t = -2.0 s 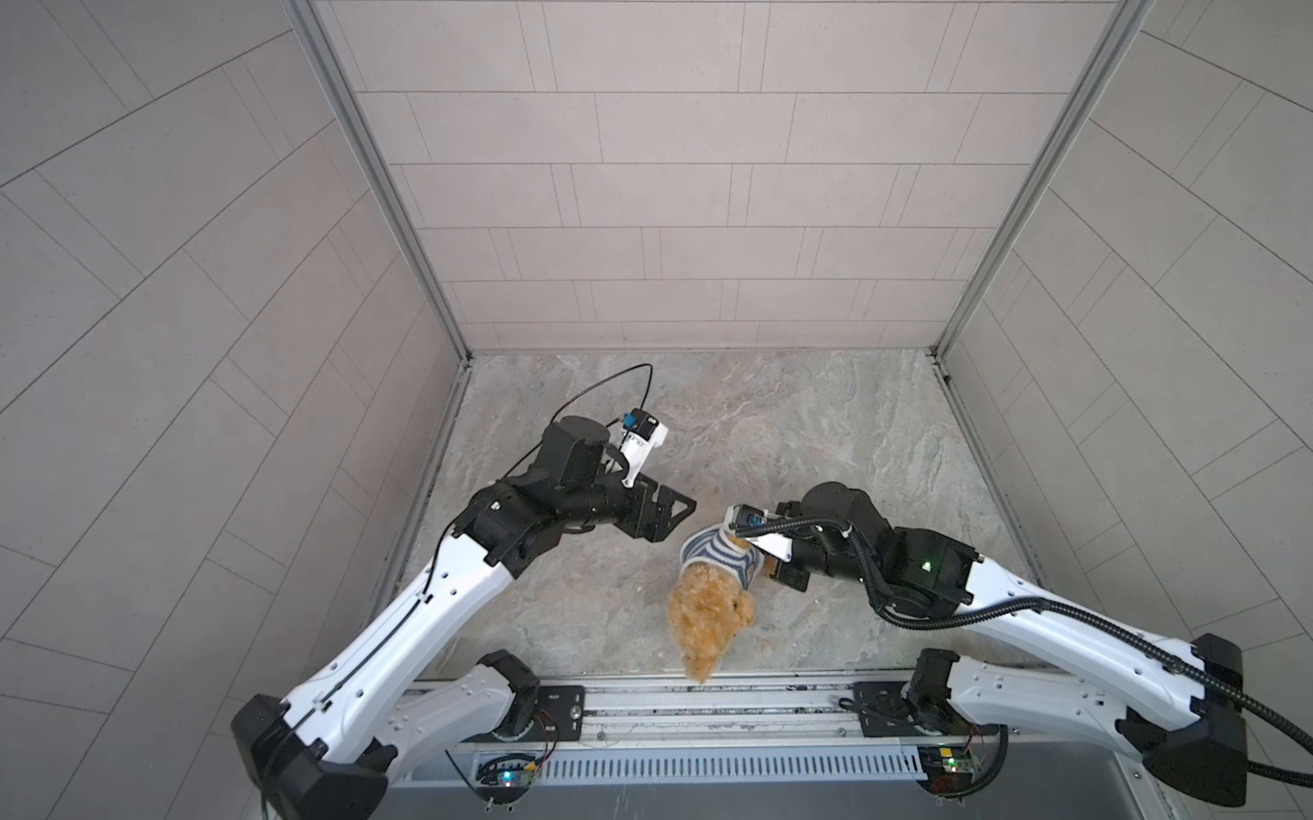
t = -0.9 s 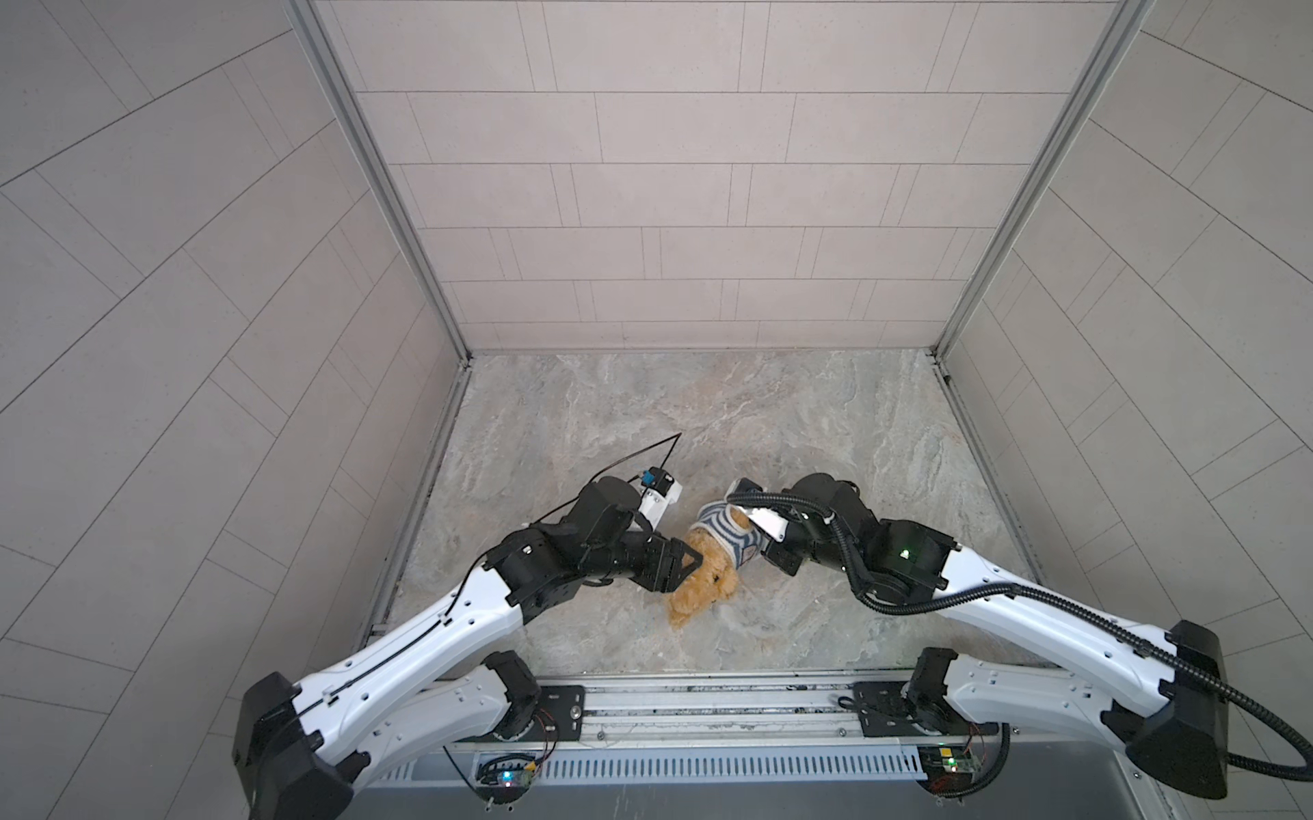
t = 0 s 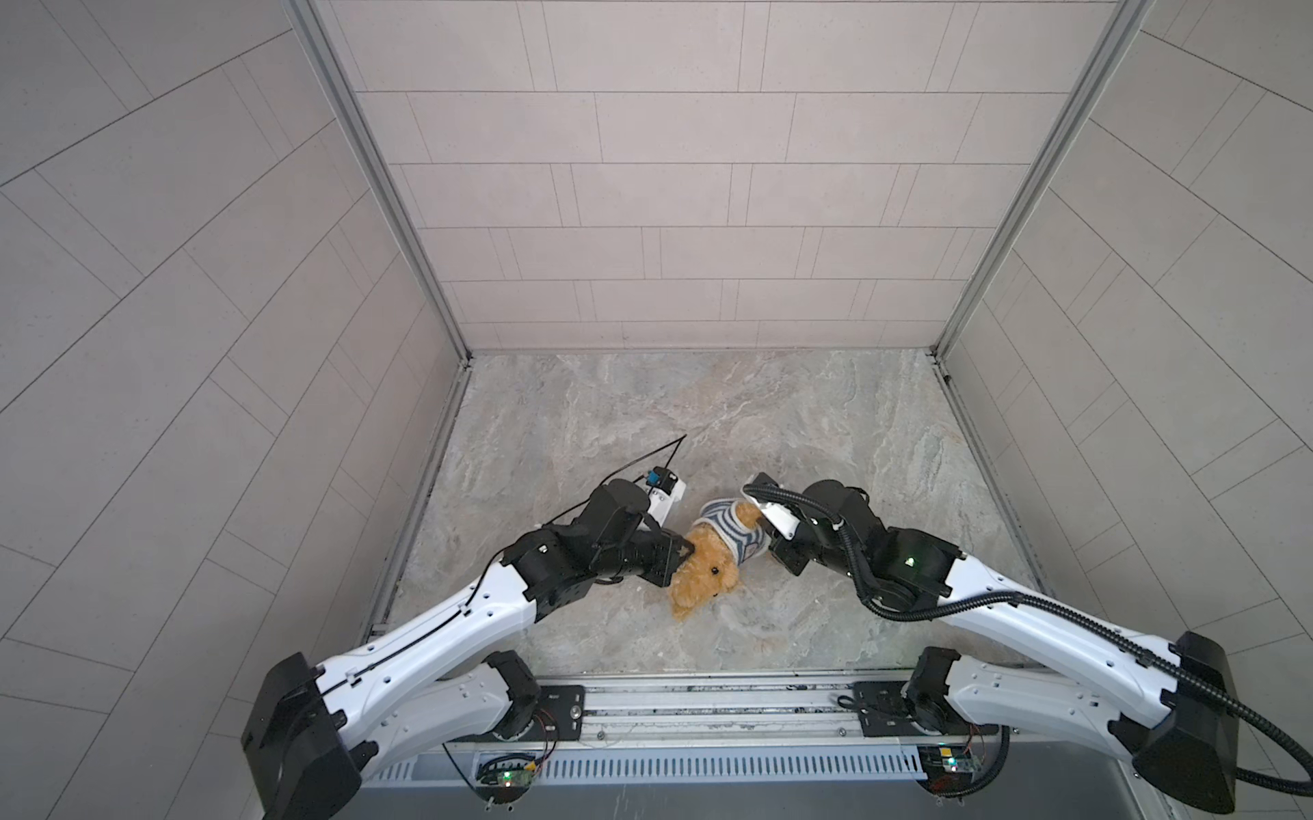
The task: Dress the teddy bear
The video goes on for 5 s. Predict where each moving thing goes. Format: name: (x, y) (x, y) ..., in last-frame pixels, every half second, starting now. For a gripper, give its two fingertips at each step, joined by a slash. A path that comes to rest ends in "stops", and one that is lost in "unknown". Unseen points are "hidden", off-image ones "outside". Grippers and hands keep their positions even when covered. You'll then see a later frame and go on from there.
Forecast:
brown teddy bear: (730, 547) (728, 551) (728, 551) (728, 551) (728, 552) (728, 553) (728, 554) (726, 555) (725, 579) (726, 583) (744, 568)
blue and white striped sweater: (732, 529) (726, 535) (726, 535) (727, 534) (729, 535) (730, 536) (730, 535) (727, 539) (726, 563) (727, 567) (746, 555)
left gripper: (695, 545)/(689, 553) (691, 553)/(685, 562) (693, 551)/(687, 560) (693, 551)/(687, 560) (694, 552)/(687, 560) (695, 553)/(689, 561) (695, 553)/(689, 562) (690, 553)/(684, 562) (688, 572)/(682, 581) (688, 570)/(682, 578) (696, 541)/(692, 549)
right gripper: (759, 537)/(765, 527) (749, 537)/(757, 529) (736, 549)/(743, 539) (743, 545)/(749, 536) (755, 546)/(761, 538) (756, 550)/(762, 542) (759, 551)/(765, 543) (754, 551)/(760, 545) (751, 573)/(756, 566) (749, 577)/(753, 569) (758, 562)/(762, 553)

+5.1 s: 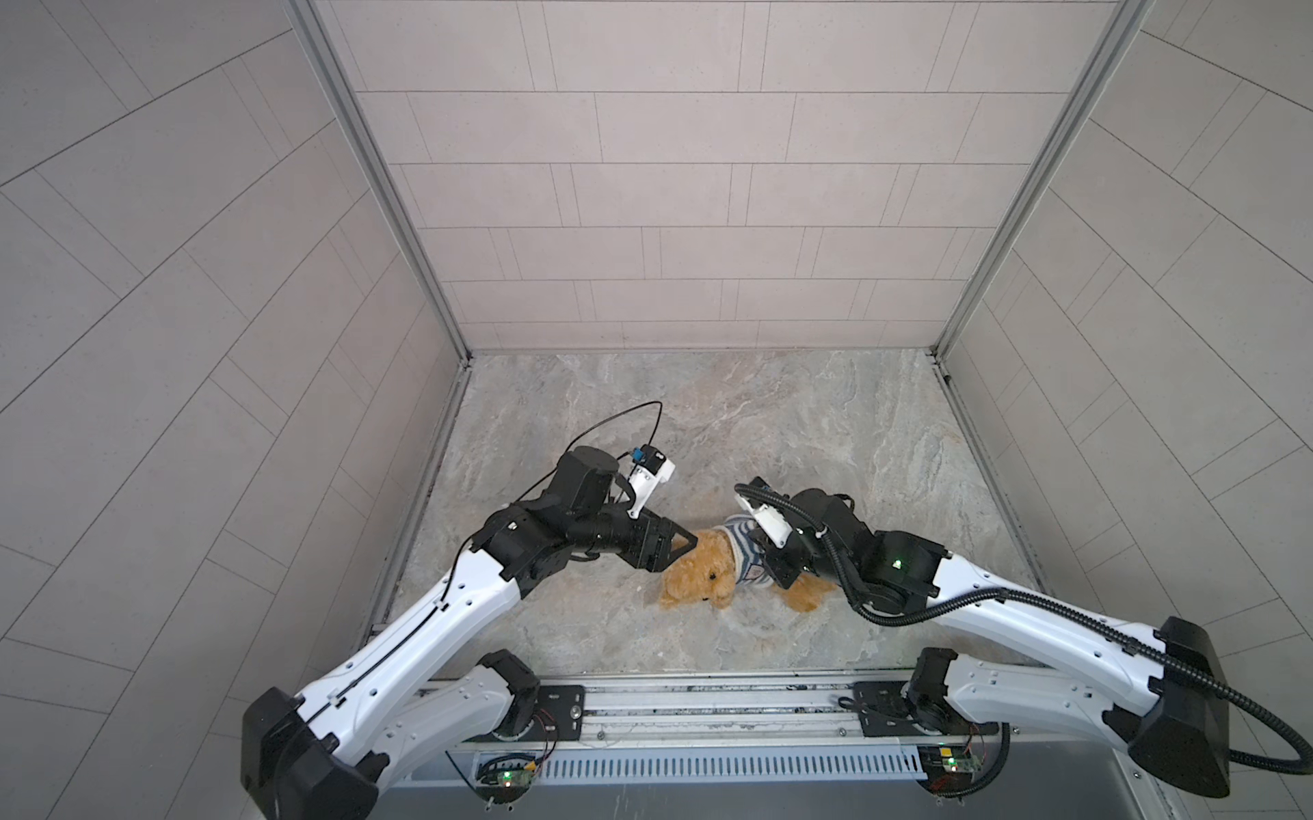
brown teddy bear: (747, 566) (771, 543) (775, 531) (771, 531) (763, 529) (763, 529) (763, 529) (744, 509) (707, 495) (695, 492) (685, 486)
blue and white striped sweater: (749, 553) (767, 539) (773, 531) (769, 529) (763, 525) (763, 525) (765, 523) (748, 510) (710, 499) (697, 494) (687, 484)
left gripper: (697, 537)/(693, 545) (691, 527)/(687, 535) (691, 541)/(687, 549) (708, 553)/(704, 562) (718, 566)/(714, 574) (751, 578)/(747, 587) (784, 576)/(780, 588) (753, 568)/(755, 583) (700, 550)/(708, 562) (679, 541)/(691, 553) (671, 535)/(685, 549)
right gripper: (759, 560)/(763, 551) (786, 512)/(786, 502) (794, 498)/(794, 490) (792, 494)/(792, 486) (800, 496)/(802, 488) (796, 550)/(800, 542) (802, 564)/(806, 553) (774, 558)/(780, 548) (732, 551)/(738, 541) (720, 547)/(726, 537) (726, 535)/(736, 527)

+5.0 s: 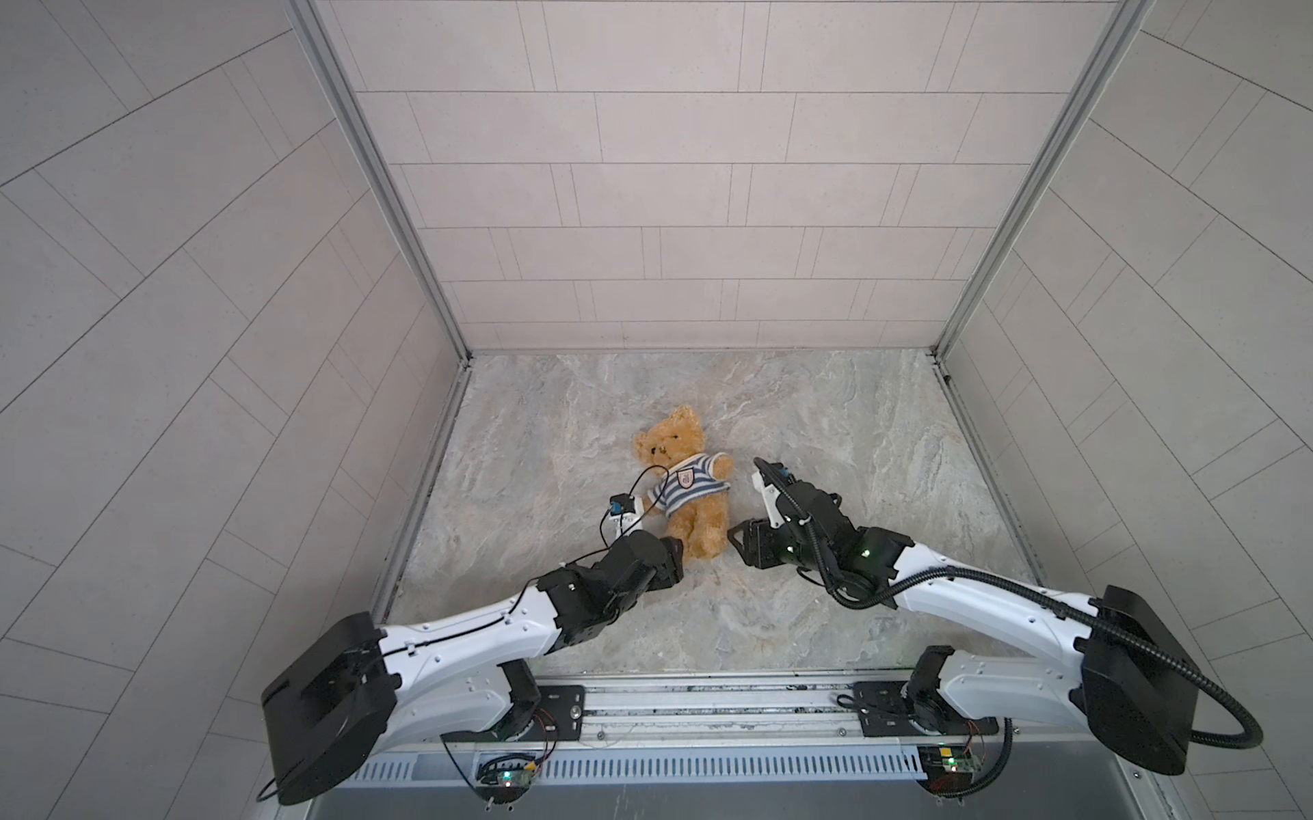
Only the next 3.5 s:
left gripper: (671, 535)/(685, 549) (630, 537)/(667, 543) (563, 532)/(626, 533) (515, 519)/(583, 510) (483, 510)/(552, 492) (486, 517)/(554, 500) (482, 508)/(548, 490) (491, 481)/(552, 465)
right gripper: (726, 535)/(736, 527) (763, 521)/(790, 512) (830, 504)/(887, 504) (861, 504)/(928, 507) (879, 508)/(948, 511) (884, 508)/(950, 512) (882, 502)/(948, 508) (873, 479)/(935, 486)

